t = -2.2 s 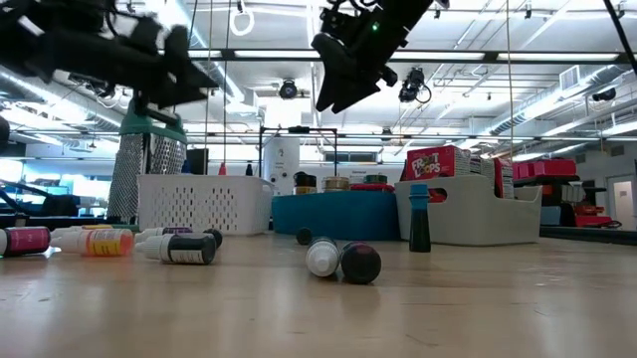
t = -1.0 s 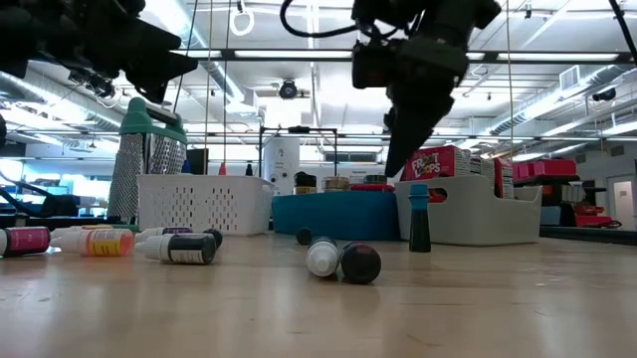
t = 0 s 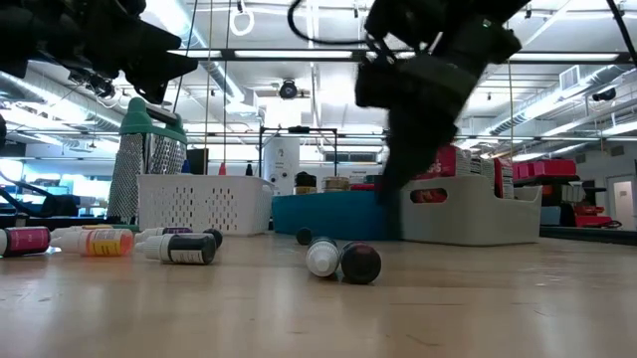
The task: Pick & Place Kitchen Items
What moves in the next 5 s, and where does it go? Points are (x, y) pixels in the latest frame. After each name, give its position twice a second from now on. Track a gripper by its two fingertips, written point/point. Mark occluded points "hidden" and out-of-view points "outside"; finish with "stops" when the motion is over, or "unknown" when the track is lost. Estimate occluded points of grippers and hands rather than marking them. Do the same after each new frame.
dark bottle with blue cap: (392, 207) (272, 43) hidden hidden hidden hidden hidden hidden hidden hidden hidden
robot's left gripper: (196, 65)/(180, 45) (196, 65)/(180, 45) (201, 69)/(189, 50) (201, 69)/(189, 50) (176, 10)/outside outside outside outside outside (186, 107)/(182, 108) (214, 139)/(215, 139)
robot's right gripper: (380, 198)/(379, 201) (268, 27)/(271, 34) (241, 150)/(246, 153) (242, 175)/(253, 178) (206, 130)/(214, 139) (195, 129)/(203, 138) (195, 129)/(203, 139) (194, 127)/(202, 137) (194, 126)/(202, 136) (260, 137)/(265, 145) (264, 149)/(269, 157)

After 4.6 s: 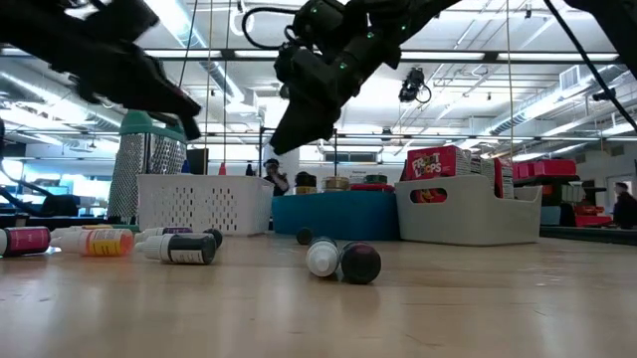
dark bottle with white cap: (305, 236) (305, 236) (305, 236) (305, 236) (305, 236) (305, 236) (305, 236) (378, 235) (396, 235) stops
robot's left gripper: (200, 110)/(198, 111) (213, 148)/(215, 148) (206, 183)/(208, 185) (209, 178)/(215, 181) (220, 170)/(225, 172) (221, 170)/(225, 172) (223, 168)/(227, 169) (225, 166)/(229, 167) (227, 165)/(231, 166) (215, 157)/(203, 146) (184, 216)/(157, 211)
robot's right gripper: (271, 144)/(275, 152) (264, 149)/(268, 157) (258, 143)/(262, 150) (260, 145)/(266, 155) (309, 185)/(327, 191) (302, 177)/(323, 185) (290, 210)/(312, 217) (279, 232)/(296, 238) (315, 204)/(327, 208) (265, 180)/(275, 188) (243, 164)/(260, 175)

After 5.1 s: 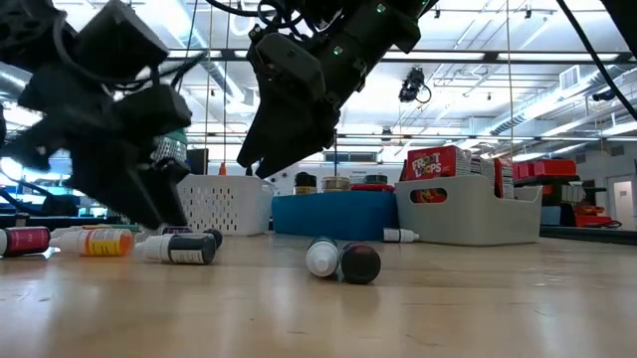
dark bottle with white cap: (210, 239) (210, 239) (210, 239) (210, 239) (208, 239) (201, 238) (194, 238) (193, 238) (192, 238) (224, 167) hidden
robot's left gripper: (181, 230)/(156, 229) (184, 247)/(174, 249) (220, 175)/(220, 180) (214, 169)/(217, 171) (211, 165)/(217, 169) (212, 165)/(218, 169) (211, 166)/(217, 170) (213, 168)/(218, 171) (213, 163)/(218, 163) (180, 151)/(181, 140) (130, 181)/(128, 169)
robot's right gripper: (243, 164)/(260, 175) (243, 163)/(260, 175) (233, 156)/(252, 171) (216, 199)/(246, 205) (202, 238)/(239, 242) (212, 256)/(228, 251) (209, 244)/(224, 232) (189, 238)/(205, 228) (197, 251)/(203, 247) (220, 171)/(227, 170) (241, 166)/(250, 165)

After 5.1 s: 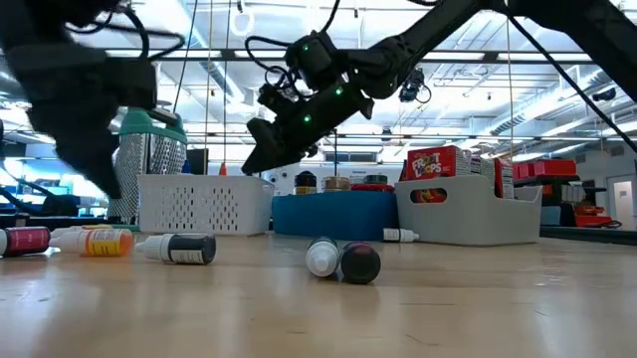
orange bottle with white cap: (84, 236) (84, 236) (82, 237) (146, 183) (211, 130) (216, 162) hidden hidden hidden hidden hidden
grey bin of cereal boxes: (468, 208) (468, 208) (468, 208) (468, 208) (468, 208) (468, 208) (469, 208) (475, 208) (482, 209) (488, 210) (488, 210)
robot's left gripper: (114, 197)/(111, 187) (82, 232)/(75, 232) (95, 248)/(84, 256) (113, 238)/(110, 241) (215, 135)/(218, 135) (217, 162)/(220, 163) (219, 183)/(224, 185) (225, 178)/(231, 181) stops
robot's right gripper: (242, 169)/(251, 168) (238, 165)/(249, 165) (235, 163)/(246, 164) (240, 139)/(250, 142) (281, 121)/(289, 129) (315, 143)/(321, 149) (382, 206)/(385, 204) (408, 222)/(409, 212) (398, 225)/(399, 216) (390, 237)/(397, 231) (397, 253)/(400, 248)

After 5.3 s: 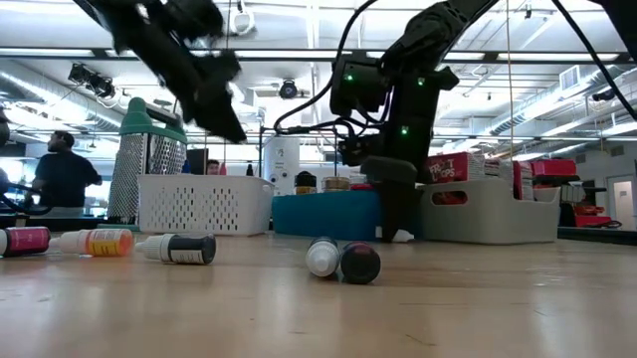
dark bottle with white cap: (390, 234) (354, 190) (290, 172) (233, 163) hidden hidden hidden hidden hidden hidden hidden
dark bottle with pink label: (359, 262) (359, 262) (359, 262) (359, 262) (359, 262) (359, 262) (359, 262) (359, 262) (359, 262) (379, 258) (396, 255)
dark green bottle with white cap: (323, 257) (323, 257) (323, 257) (323, 257) (323, 257) (323, 257) (323, 257) (323, 257) (323, 257) (300, 253) (281, 251)
robot's left gripper: (238, 143)/(244, 141) (185, 65)/(190, 59) (168, 59)/(173, 51) (169, 58)/(173, 49) (185, 58)/(178, 44) (185, 78)/(172, 63) (193, 89)/(176, 74) (205, 106)/(189, 91) (205, 104)/(189, 89) stops
robot's right gripper: (389, 245)/(391, 243) (355, 206)/(358, 205) (225, 94)/(231, 97) (230, 169)/(237, 170) (229, 159)/(243, 159) (247, 146)/(250, 154) (327, 175)/(320, 184) (430, 163)/(367, 163) (399, 253)/(334, 238) (392, 285)/(338, 267) (373, 179)/(337, 179)

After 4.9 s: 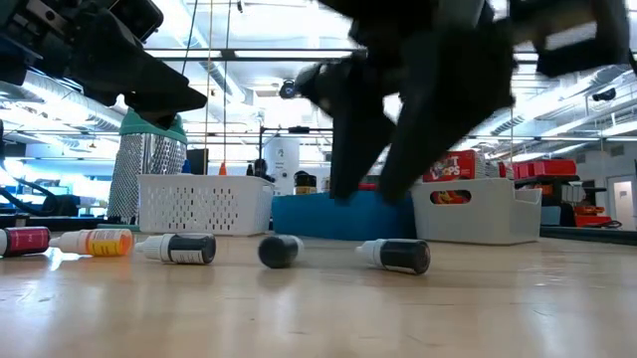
dark bottle with pink label: (395, 256) (401, 255) (407, 255) (409, 253) (331, 189) (257, 123) hidden hidden hidden hidden hidden
robot's left gripper: (203, 103)/(186, 87) (203, 102)/(185, 86) (204, 101)/(186, 86) (211, 86)/(193, 72) (228, 30)/(221, 13) (206, 0)/outside (208, 18)/(209, 8) (207, 22)/(209, 13) (207, 25)/(208, 16) stops
robot's right gripper: (386, 208)/(340, 204) (369, 204)/(369, 209) (390, 259)/(401, 259) (410, 299)/(410, 294) (302, 189)/(307, 191) (243, 93)/(249, 96) (233, 159)/(241, 161) (221, 151)/(237, 155) (203, 114)/(203, 125) (267, 178)/(245, 189) (306, 265)/(287, 257)

